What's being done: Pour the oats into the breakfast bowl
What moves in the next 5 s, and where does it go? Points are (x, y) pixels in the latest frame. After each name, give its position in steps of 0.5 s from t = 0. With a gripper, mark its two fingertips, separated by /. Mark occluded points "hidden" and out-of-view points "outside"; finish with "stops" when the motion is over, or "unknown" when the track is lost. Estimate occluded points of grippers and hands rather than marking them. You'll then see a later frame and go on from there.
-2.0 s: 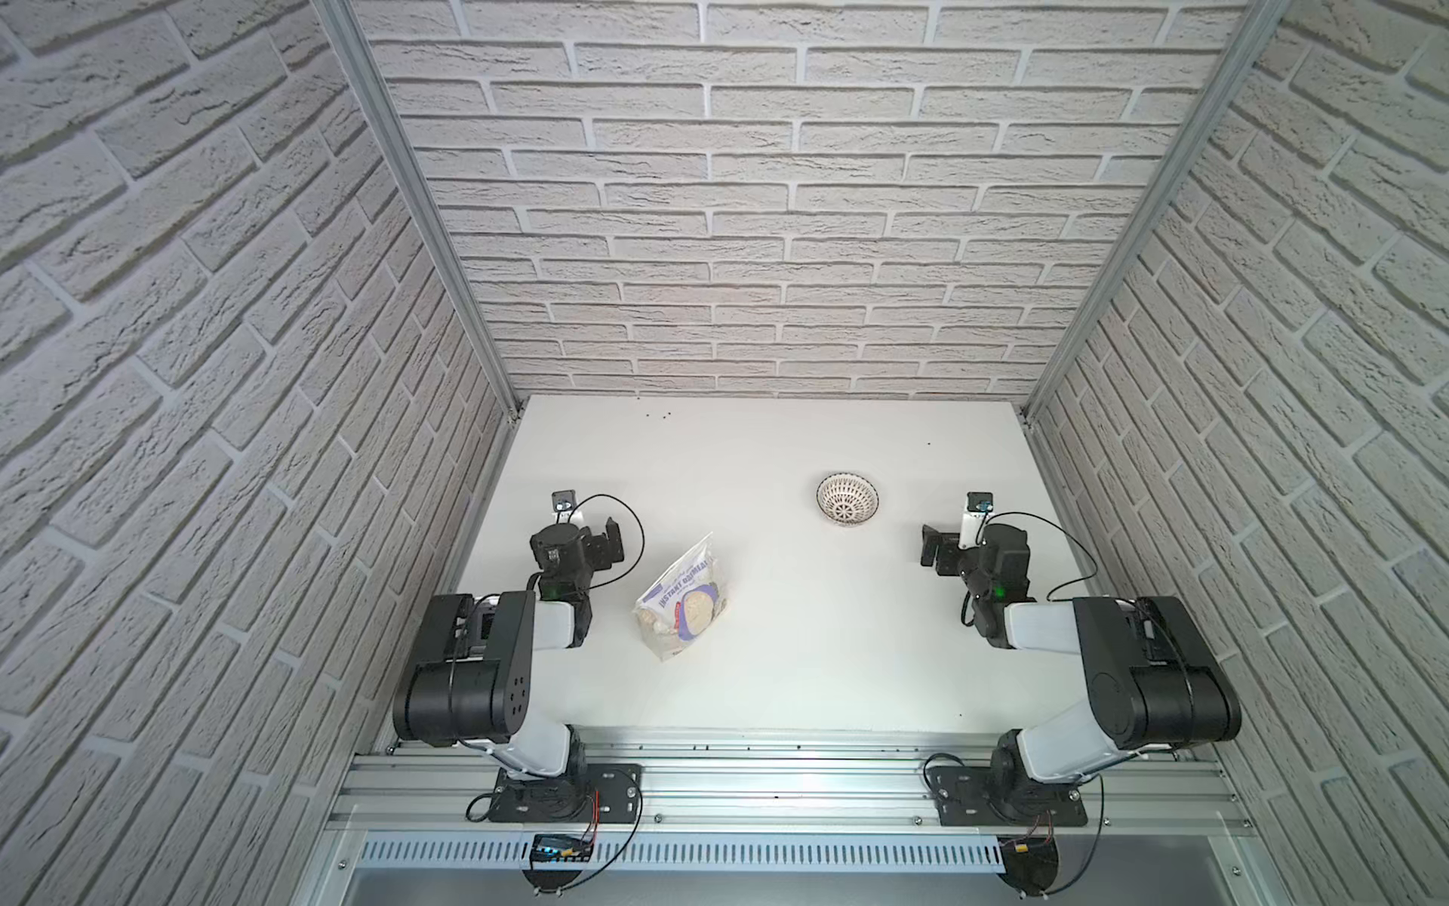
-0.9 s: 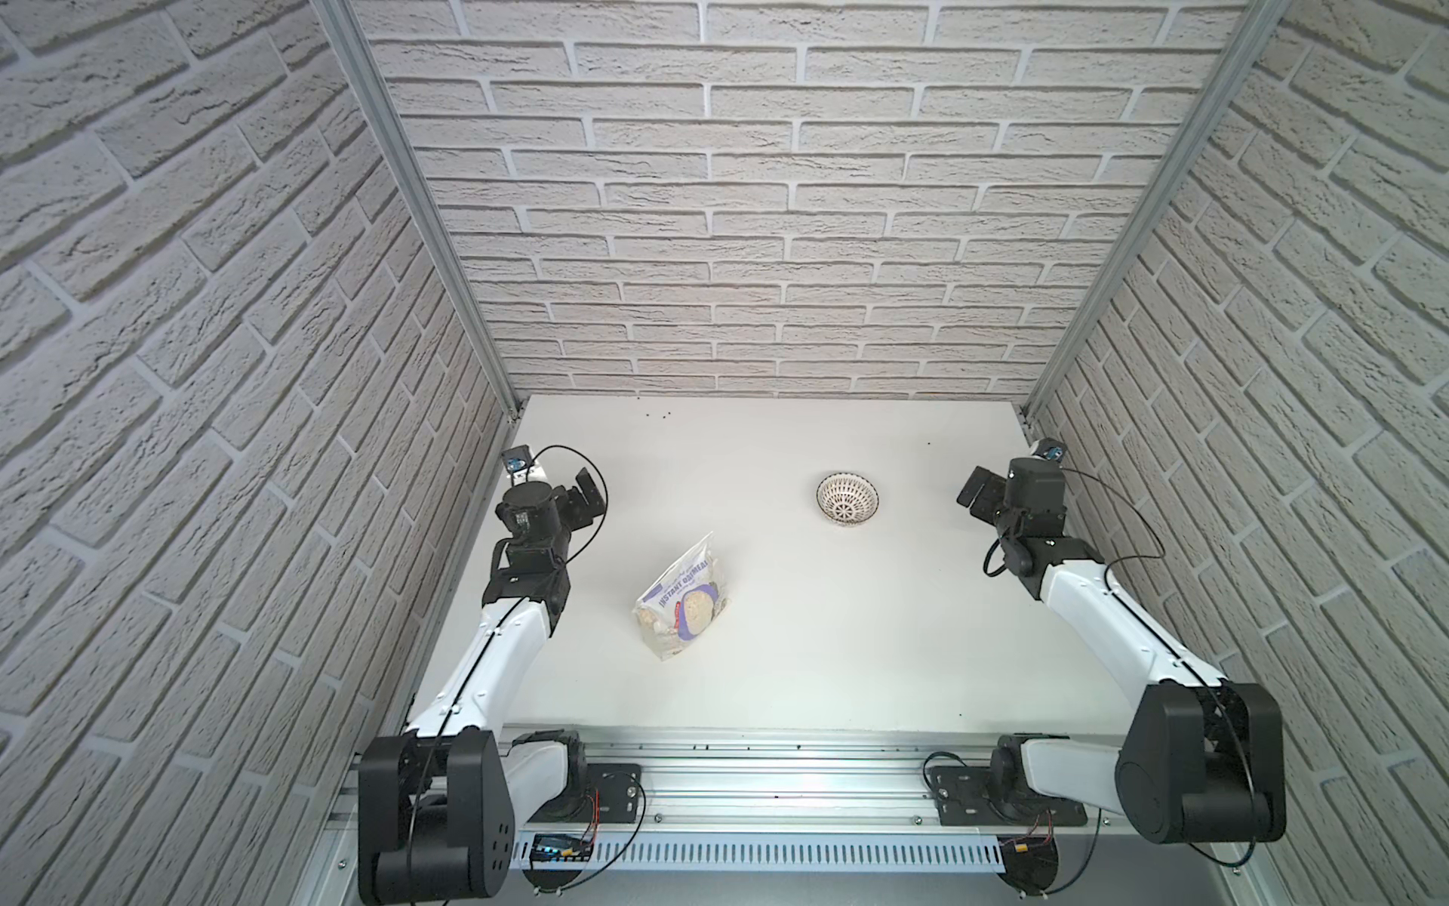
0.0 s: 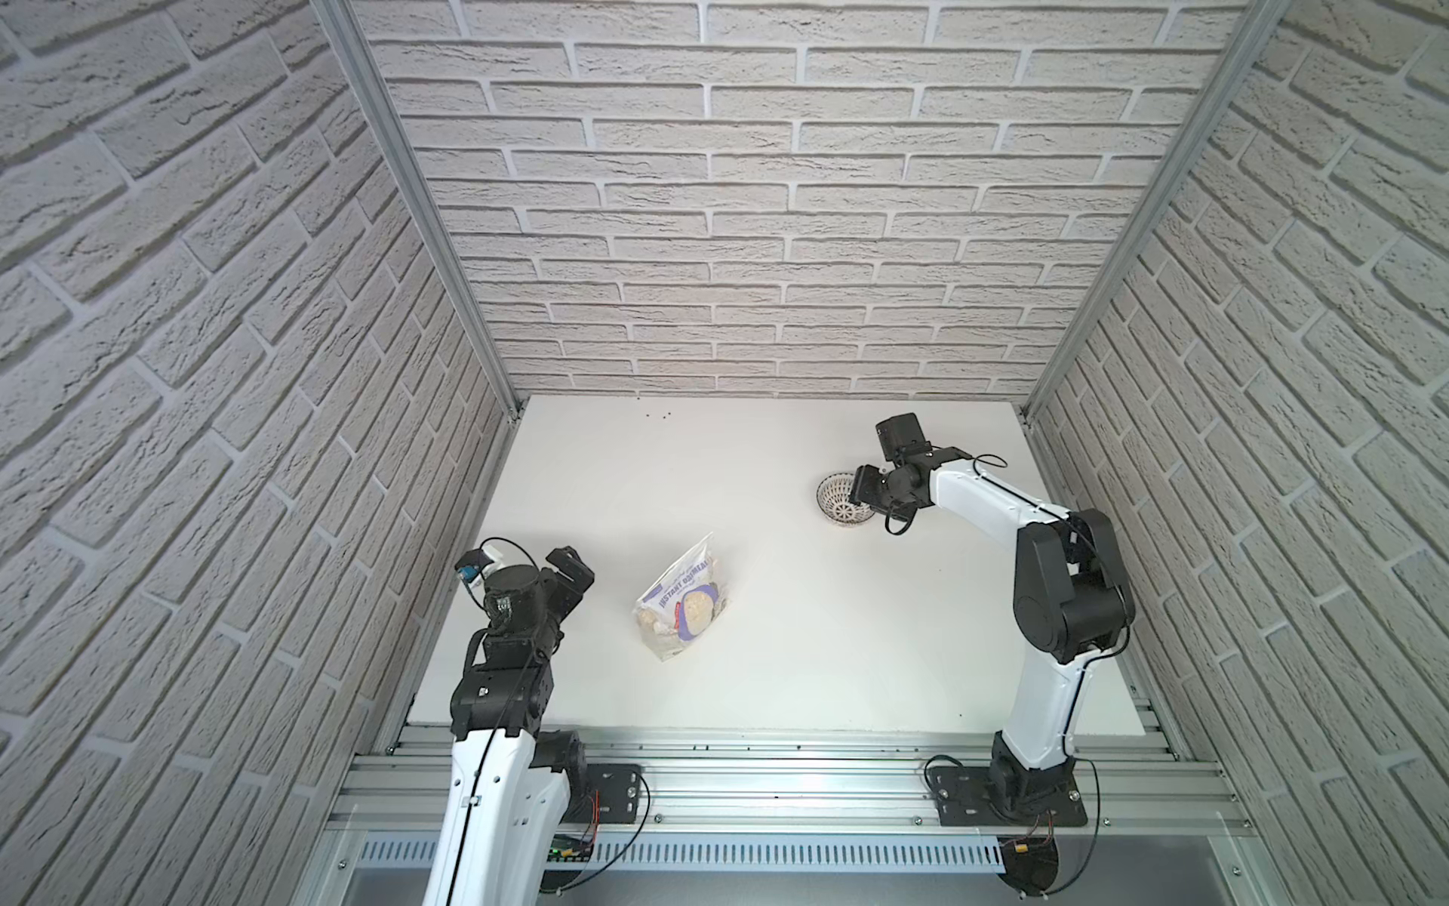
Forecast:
patterned breakfast bowl: (847, 498) (847, 499) (847, 521) (793, 619) (773, 636) stops
white and purple oats bag: (681, 600) (681, 600) (681, 600) (681, 600) (681, 600) (681, 600) (681, 600) (681, 600) (678, 600) (667, 598) (666, 520)
robot's left gripper: (534, 588)/(572, 547) (537, 606)/(571, 560) (540, 609)/(568, 560) (544, 608)/(571, 559) (544, 611)/(570, 561) (543, 612)/(568, 561) (538, 615)/(561, 567) (518, 639)/(540, 581) (514, 648)/(533, 589) (518, 649)/(532, 591) (534, 624)/(557, 571)
robot's right gripper: (853, 495)/(883, 505) (865, 508)/(874, 511) (873, 529)/(877, 530) (814, 622)/(819, 622) (788, 642)/(793, 642) (788, 641)/(809, 641) (792, 559)/(831, 569) (683, 522)/(724, 546) (656, 551)/(689, 570) (652, 563)/(653, 563) (668, 504)/(669, 504)

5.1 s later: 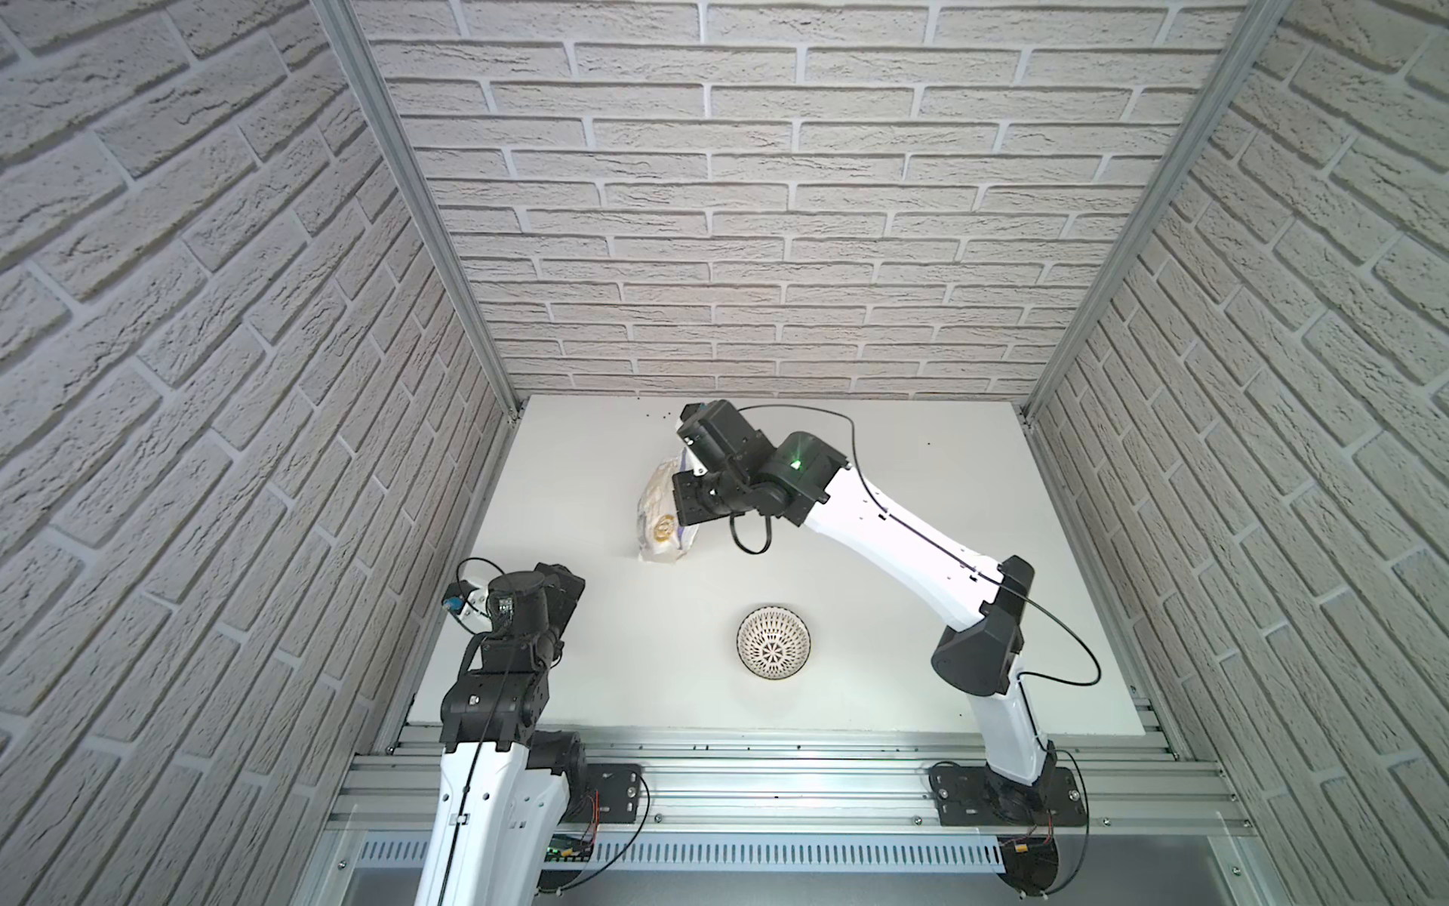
white and purple oats bag: (666, 507) (851, 544) (862, 618) (850, 619) stops
robot's left gripper: (540, 617)/(564, 564) (600, 567)/(638, 532) (646, 553)/(692, 526) (675, 551)/(722, 527) (768, 532)/(802, 521) (826, 569)/(851, 565) (844, 574)/(862, 572) (845, 572)/(865, 569) stops
robot's right gripper: (685, 494)/(686, 494) (855, 530)/(856, 529) (876, 610)/(878, 610) (858, 579)/(883, 574) (923, 594)/(948, 598) (909, 607)/(931, 613) (893, 604)/(914, 609) (884, 604)/(904, 607) (878, 605)/(898, 608) stops

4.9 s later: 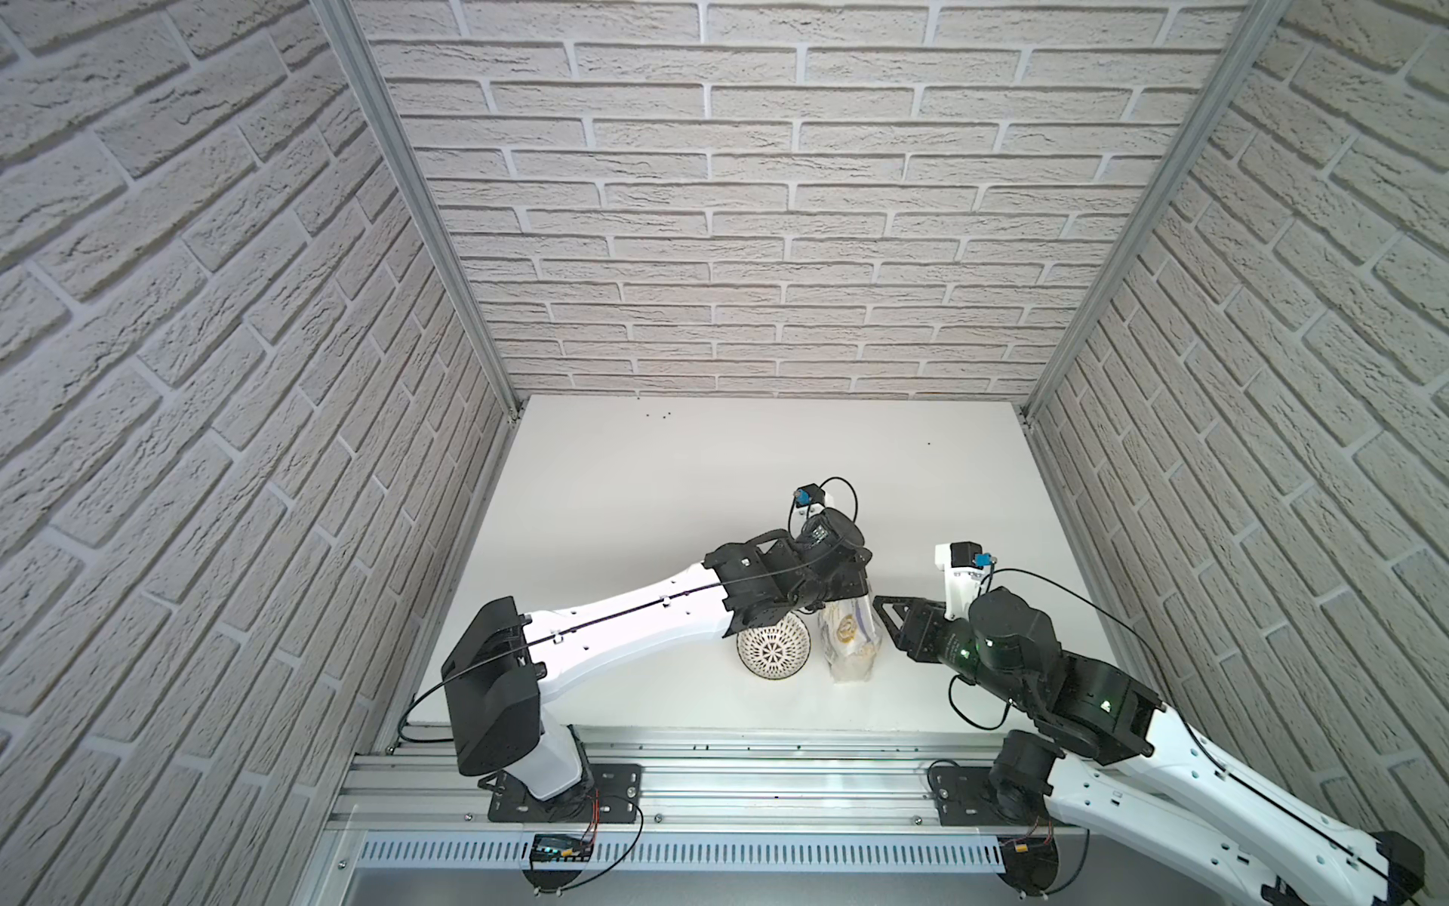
white and purple oats bag: (849, 621) (849, 621) (849, 621) (849, 621) (849, 621) (851, 623) (855, 625) (858, 623) (854, 557) (849, 535) (849, 530)
robot's left gripper: (854, 567)/(863, 566) (856, 567)/(862, 566) (855, 567)/(862, 566) (855, 567)/(862, 566) (855, 567)/(862, 566) (843, 569)/(868, 565) (835, 569)/(864, 565) (858, 567)/(858, 567) (850, 496)/(851, 496) (828, 480)/(828, 480) (836, 477)/(836, 477)
robot's right gripper: (875, 601)/(894, 604) (867, 595)/(885, 598) (867, 587)/(885, 591) (866, 588)/(884, 591) (865, 588)/(882, 592) (866, 591)/(867, 591) (880, 592)/(881, 592) (883, 589)/(885, 589) (902, 519)/(904, 519) (871, 485)/(905, 489) (874, 600)/(922, 596)

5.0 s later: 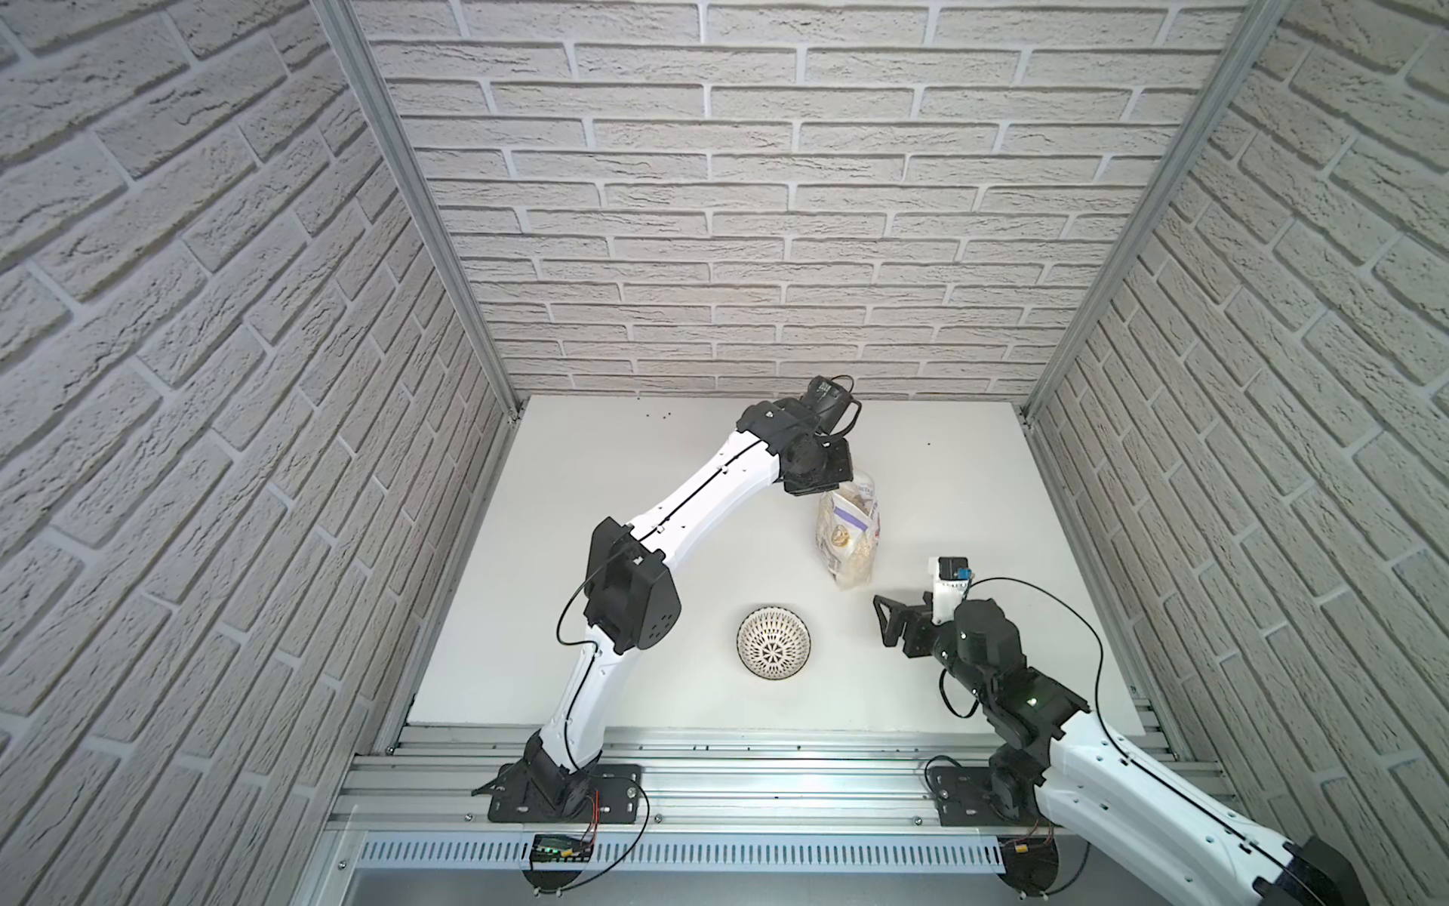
white and purple oats bag: (849, 530) (849, 530) (845, 528) (843, 523) (844, 519) (849, 527) (845, 535) (842, 565) (843, 608) stops
robot's left gripper: (836, 477)/(836, 477) (836, 477)/(837, 477) (837, 477)/(837, 477) (835, 475)/(836, 475) (812, 461)/(837, 456) (761, 472)/(799, 465) (720, 499)/(755, 488) (700, 539)/(731, 525) (711, 565)/(739, 551) (740, 578)/(769, 565) (739, 584)/(769, 569)
robot's right gripper: (874, 599)/(922, 596) (826, 605)/(874, 592) (818, 574)/(868, 562) (834, 557)/(845, 554) (844, 566)/(856, 561) (865, 586)/(877, 579) (874, 595)/(886, 585) (894, 610)/(902, 596) (898, 631)/(902, 617) (903, 632)/(904, 618) (897, 621)/(897, 608)

